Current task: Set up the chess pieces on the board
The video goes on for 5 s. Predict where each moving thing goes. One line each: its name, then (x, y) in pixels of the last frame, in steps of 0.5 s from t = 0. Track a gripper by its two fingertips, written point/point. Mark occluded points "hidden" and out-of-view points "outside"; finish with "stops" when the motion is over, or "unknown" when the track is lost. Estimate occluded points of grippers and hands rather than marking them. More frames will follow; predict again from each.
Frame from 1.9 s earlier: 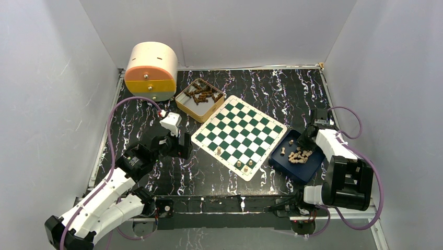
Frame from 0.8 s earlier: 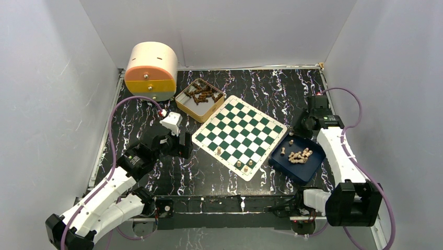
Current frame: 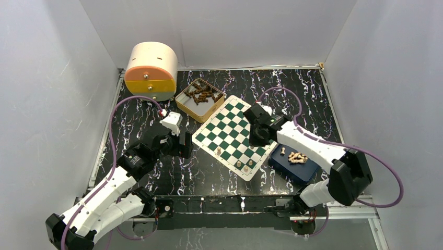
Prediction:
light wooden chess piece: (251, 148) (245, 154) (245, 156) stops
robot's right gripper: (253, 144)/(254, 145) (245, 151)/(247, 151) (243, 153)/(246, 153) (243, 155)/(245, 155) (243, 156)/(246, 156) (241, 156)/(248, 156) (246, 145)/(252, 146) (277, 131)/(283, 132) (295, 138)/(299, 140) stops

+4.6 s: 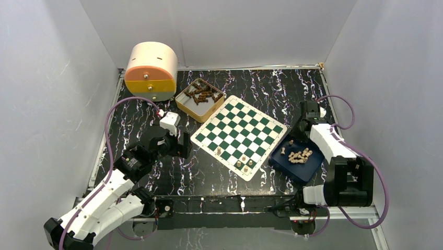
light wooden chess piece: (291, 142) (291, 142) (292, 142) (292, 143) (293, 143) (278, 142) (260, 140) (241, 144) (237, 150) stops
robot's right gripper: (293, 135)/(297, 138) (292, 138)/(296, 140) (292, 140)/(295, 142) (292, 140)/(294, 142) (294, 143)/(296, 144) (292, 130)/(293, 131) (261, 135)/(263, 136) (242, 142)/(243, 142) (236, 149)/(238, 149) stops

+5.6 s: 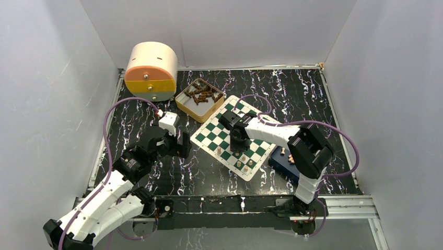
robot's left gripper: (171, 138)/(192, 144) (171, 138)/(192, 144) (171, 138)/(192, 144) (171, 138)/(192, 144) (171, 138)/(192, 144) (171, 138)/(192, 144) (171, 138)/(192, 144) (171, 138)/(192, 144) (171, 138)/(192, 144) (172, 139)/(192, 144) (194, 135)/(208, 135)
robot's right gripper: (235, 152)/(240, 152) (235, 148)/(243, 148) (257, 130)/(263, 131) (284, 138)/(289, 140) (286, 148)/(291, 151) (282, 148)/(287, 150) (282, 151)/(287, 153) (282, 153)/(286, 154) (284, 153)/(287, 154) (286, 148)/(289, 149) (277, 138)/(280, 140)

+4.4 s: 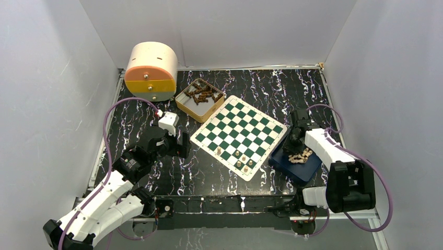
robot's left gripper: (171, 138)/(192, 144) (185, 134)/(201, 136) (210, 133)/(221, 131) (221, 133)/(228, 130) (222, 138)/(227, 135) (223, 141)/(226, 139) (225, 140)/(226, 139) (211, 128)/(213, 128) (195, 128)/(197, 128) (197, 130)/(199, 131) (197, 133)/(199, 133)
robot's right gripper: (286, 151)/(289, 153) (283, 139)/(287, 141) (248, 140)/(251, 139) (227, 149)/(230, 148) (226, 144)/(229, 143) (226, 143)/(228, 142) (225, 143)/(228, 142) (224, 146)/(239, 141) (234, 146)/(250, 141) (237, 144)/(254, 139) (237, 144)/(254, 139)

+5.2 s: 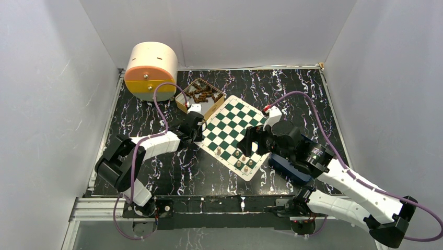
robot's left gripper: (197, 133)/(199, 133) (198, 134)/(200, 134) (195, 134)/(202, 134) (188, 122)/(206, 124) (184, 132)/(204, 136) stops
robot's right gripper: (238, 144)/(255, 138) (239, 145)/(256, 140) (240, 146)/(259, 143) (255, 136)/(276, 138) (286, 129)/(302, 136) (303, 142)/(308, 145) (308, 143)/(311, 146) (307, 147)/(311, 150) (307, 147)/(310, 150) (308, 150)/(309, 151) (309, 144)/(310, 145)

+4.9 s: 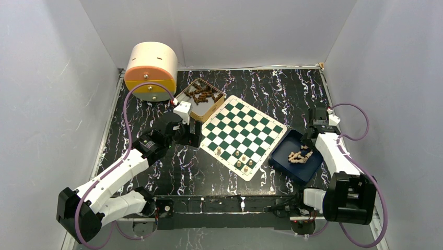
light wooden chess piece: (304, 147) (306, 142) hidden hidden hidden hidden hidden (229, 148) stops
robot's left gripper: (182, 130)/(202, 135) (181, 130)/(201, 135) (173, 129)/(194, 134) (161, 128)/(184, 131) stops
robot's right gripper: (308, 145)/(310, 146) (300, 133)/(301, 134) (261, 135)/(263, 135) (233, 142)/(235, 142) (230, 146)/(232, 146) (230, 147)/(231, 147) (230, 148)/(232, 148) (225, 144)/(231, 143) (241, 131)/(248, 132) (283, 131)/(288, 134) (292, 147)/(296, 150)

